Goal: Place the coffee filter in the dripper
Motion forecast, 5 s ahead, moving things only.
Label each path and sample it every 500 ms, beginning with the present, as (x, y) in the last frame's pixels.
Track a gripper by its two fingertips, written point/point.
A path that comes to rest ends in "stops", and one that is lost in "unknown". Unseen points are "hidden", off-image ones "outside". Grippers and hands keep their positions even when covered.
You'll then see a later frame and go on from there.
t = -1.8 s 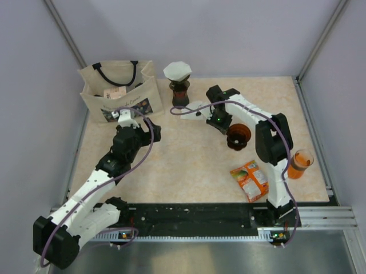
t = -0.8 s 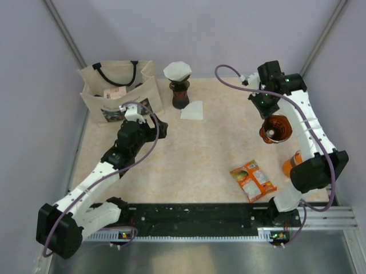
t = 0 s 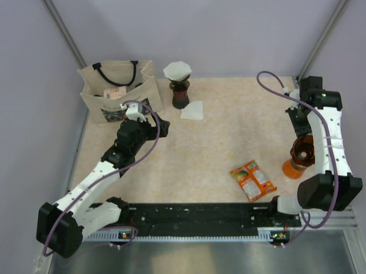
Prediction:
robot's left gripper: (151, 125)/(168, 122) (152, 119)/(169, 116) (150, 118)/(168, 116) (150, 119)/(168, 116) (150, 119)/(168, 116) (148, 118)/(166, 116) (144, 123)/(162, 118) (164, 124)/(177, 116) (172, 118)/(185, 111) (178, 114)/(188, 108) (182, 114)/(189, 110)
robot's right gripper: (299, 136)/(302, 135) (302, 136)/(304, 136) (301, 137)/(303, 137) (300, 136)/(303, 136) (294, 134)/(310, 131) (281, 104)/(304, 97) (229, 102)/(245, 102) (229, 114)/(245, 116) (232, 115)/(248, 117) (234, 116)/(250, 117) (235, 116)/(251, 118)

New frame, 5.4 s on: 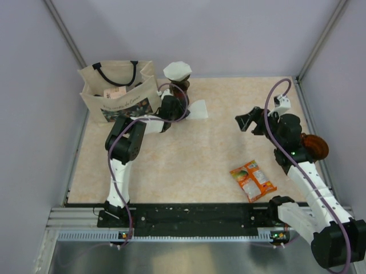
white paper coffee filter: (197, 111) (199, 111) (200, 111) (200, 111) (200, 111) (199, 111) (195, 113) (194, 119) (201, 137) (202, 150) (202, 154)
robot's left gripper: (185, 114)/(189, 112) (189, 114)/(189, 114) (186, 126)/(186, 126) (182, 125)/(188, 122) (183, 117)/(188, 113) (188, 116)/(192, 113) (190, 116)/(190, 115) (185, 122)/(185, 122) (189, 133)/(189, 133) (195, 146)/(195, 146) (197, 148)/(197, 148)
robot's right gripper: (236, 117)/(253, 118) (238, 119)/(255, 120) (236, 122)/(253, 123) (219, 127)/(235, 128) (204, 108)/(219, 111) (196, 109)/(208, 111) (192, 111)/(204, 113) (204, 118)/(219, 119) (221, 125)/(237, 117) (218, 150)/(228, 136) (212, 154)/(221, 142)

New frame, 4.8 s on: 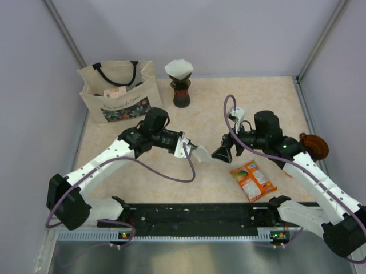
white paper coffee filter: (201, 154) (203, 155) (203, 156) (205, 158) (206, 153) (217, 134) (218, 124) (218, 124) (217, 122) (216, 123) (216, 126)
robot's left gripper: (197, 148)/(197, 148) (197, 149)/(197, 149) (197, 150)/(197, 150) (198, 152)/(198, 152) (203, 141)/(195, 162) (192, 119)/(203, 136) (198, 121)/(212, 120) (200, 122)/(215, 119) (204, 126)/(219, 124) (201, 126)/(214, 124) (199, 125)/(211, 124)
robot's right gripper: (212, 155)/(221, 142) (211, 154)/(221, 143) (206, 159)/(214, 148) (208, 158)/(212, 152) (210, 156)/(211, 155) (224, 136)/(224, 136) (224, 128)/(225, 128) (224, 127)/(224, 127) (222, 125)/(223, 125) (224, 124)/(224, 124) (227, 128)/(227, 128)

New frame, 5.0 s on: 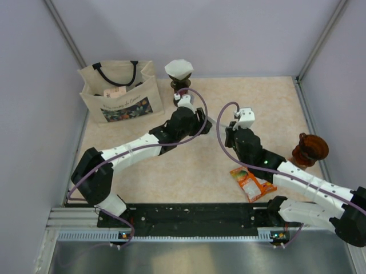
white paper coffee filter: (216, 127) (214, 131) (208, 129) (206, 132) (210, 133) (224, 126) (280, 114) (303, 123) (306, 134) (310, 140) (313, 143)
robot's left gripper: (199, 125)/(210, 124) (204, 125)/(207, 125) (202, 129)/(204, 129) (202, 132)/(204, 132) (200, 134)/(203, 135) (191, 127)/(209, 134) (184, 114)/(202, 120) (184, 113)/(198, 117) (181, 114)/(195, 119) stops
robot's right gripper: (227, 128)/(227, 128) (224, 130)/(227, 129) (212, 134)/(220, 130) (212, 129)/(213, 129) (219, 132)/(219, 132) (229, 127)/(229, 127) (289, 116)/(289, 116) (322, 130)/(322, 130) (316, 138)/(317, 138) (320, 148)/(321, 149) (321, 141)/(332, 150)

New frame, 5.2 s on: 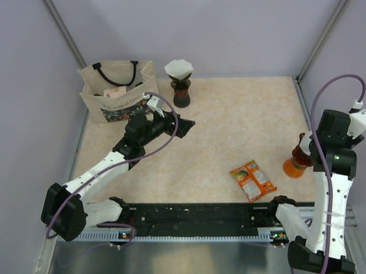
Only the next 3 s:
robot's right gripper: (326, 136)/(339, 146) (312, 136)/(319, 140) (312, 141)/(319, 145) (310, 145)/(318, 150) (309, 145)/(317, 150) (313, 139)/(322, 145) (295, 106)/(317, 118)

